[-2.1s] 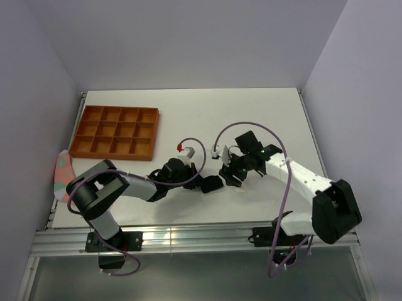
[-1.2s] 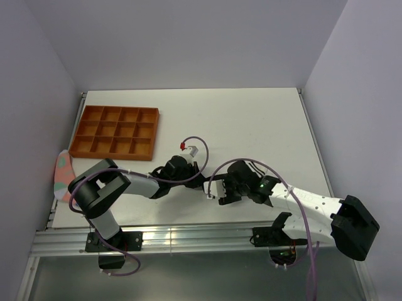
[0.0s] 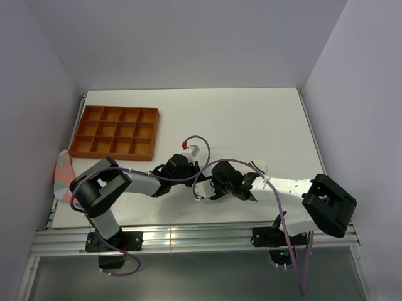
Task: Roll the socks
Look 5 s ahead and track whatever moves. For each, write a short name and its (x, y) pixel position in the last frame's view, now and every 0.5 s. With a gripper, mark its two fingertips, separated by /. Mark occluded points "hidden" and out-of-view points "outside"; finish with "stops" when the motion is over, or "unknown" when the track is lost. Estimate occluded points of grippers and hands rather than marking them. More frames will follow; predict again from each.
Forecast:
black sock: (209, 182) hidden hidden (198, 182) stops
robot's left gripper: (207, 181)/(207, 181) (205, 181)/(206, 181) (185, 178)/(190, 175) (182, 185)/(187, 181) (187, 185)/(191, 179) (190, 184)/(194, 178) (194, 184)/(197, 177) (197, 182)/(200, 175) (199, 181)/(202, 174) stops
robot's right gripper: (219, 186)/(217, 177) (218, 188)/(216, 180) (207, 187)/(207, 181) (204, 184)/(205, 178) (202, 185)/(204, 179) (201, 187)/(203, 182) (203, 188)/(205, 183) (205, 186)/(207, 181) (206, 186)/(208, 180) (209, 185)/(211, 179) (209, 183)/(211, 177)

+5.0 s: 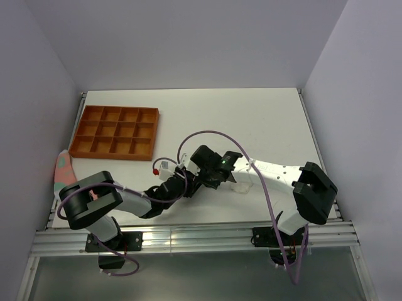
black sock: (198, 182) (198, 182) (197, 181) (196, 179) (195, 178) (191, 170) (155, 125) (150, 110) (152, 114) (149, 114) (148, 115)
robot's left gripper: (202, 182)/(205, 174) (203, 183)/(206, 175) (203, 181)/(205, 176) (202, 180)/(205, 175) (200, 178)/(203, 174) (185, 165)/(188, 161) (146, 120)/(149, 116) (145, 107)/(148, 103) (144, 111)/(147, 107) (141, 109)/(144, 105) (144, 114)/(146, 110)
robot's right gripper: (209, 183)/(211, 178) (208, 188)/(210, 182) (207, 189)/(209, 183) (207, 188)/(209, 183) (202, 188)/(206, 176) (208, 177)/(214, 163) (229, 156)/(239, 144) (232, 153)/(242, 142) (232, 154)/(241, 143) stops

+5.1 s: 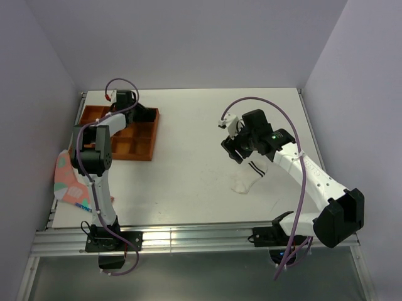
robot's left gripper: (144, 115)/(147, 110) (144, 114)/(147, 110) (144, 116)/(147, 111) (143, 117)/(146, 112) (143, 116)/(147, 111) (142, 117)/(147, 111) (139, 117)/(144, 111) (137, 116)/(143, 110) (130, 103)/(136, 96) (143, 121)/(149, 115) (141, 123)/(147, 117)
robot's right gripper: (231, 156)/(239, 145) (231, 159)/(239, 148) (232, 162)/(240, 151) (232, 163)/(241, 152) (233, 164)/(241, 153) (233, 164)/(241, 153) (233, 164)/(241, 153) (232, 163)/(241, 152) (242, 163)/(251, 152) (240, 179)/(247, 170) (236, 187)/(241, 180)

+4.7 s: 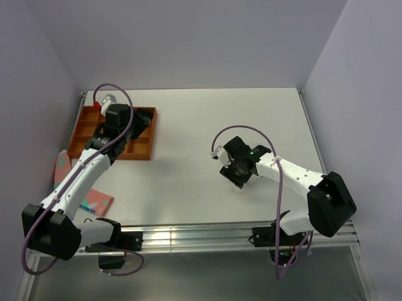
white sock with black stripes: (249, 176) (249, 176) (249, 176) (248, 176) (238, 169) (223, 172) (216, 179) stops
robot's left gripper: (142, 125)/(148, 119) (141, 123)/(147, 117) (142, 123)/(147, 117) (142, 124)/(148, 118) (136, 129)/(142, 123) (131, 139)/(135, 133) (162, 159)/(166, 157) (182, 174)/(184, 174) (204, 182)/(206, 183) (209, 192)/(211, 194) (209, 194)/(211, 196)
robot's right gripper: (237, 185)/(242, 177) (235, 191)/(239, 184) (233, 191)/(238, 184) (232, 191)/(236, 185) (230, 180)/(230, 178) (206, 180)/(207, 179) (207, 200)/(207, 200) (208, 194)/(208, 194) (211, 198)/(211, 198) stops

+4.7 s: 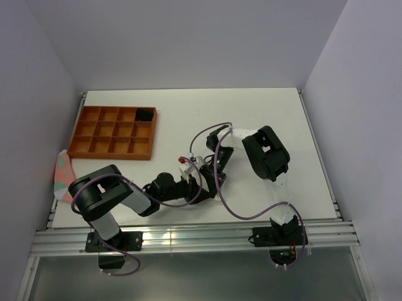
robot's left gripper: (209, 193)/(211, 195) (209, 194)/(211, 196) (209, 190)/(211, 192) (210, 192)/(212, 194) (210, 194)/(212, 197) (211, 195)/(213, 197) (214, 196)/(214, 196) (219, 192)/(219, 192) (219, 191)/(219, 191) (217, 192)/(217, 192) (214, 192)/(214, 192)
robot's right gripper: (212, 197)/(212, 197) (212, 197)/(212, 197) (212, 197)/(213, 197) (213, 197)/(213, 197) (212, 196)/(212, 196) (213, 195)/(213, 195) (214, 195)/(214, 195) (218, 190)/(221, 187) (226, 171)/(230, 167) (236, 172)/(238, 168) (231, 192)/(231, 187)

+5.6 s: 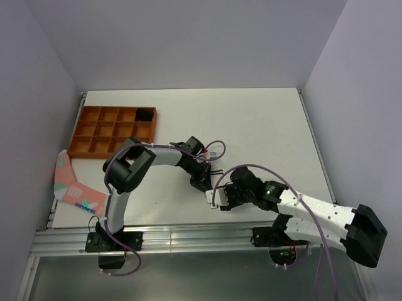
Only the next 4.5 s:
robot's left gripper: (212, 195)/(212, 195) (211, 196)/(211, 196) (211, 196)/(211, 196) (210, 196)/(210, 196) (211, 197)/(211, 197) (211, 197)/(211, 197) (211, 197)/(211, 197) (211, 197)/(211, 197) (210, 190)/(212, 189) (203, 180)/(206, 179)
robot's right gripper: (223, 200)/(222, 192) (218, 200)/(216, 193) (218, 198)/(215, 193) (216, 197)/(216, 197) (220, 203)/(217, 194) (219, 201)/(218, 195) (217, 197)/(216, 191) (217, 195)/(217, 194) (219, 189)/(219, 188) (222, 193)/(222, 192)

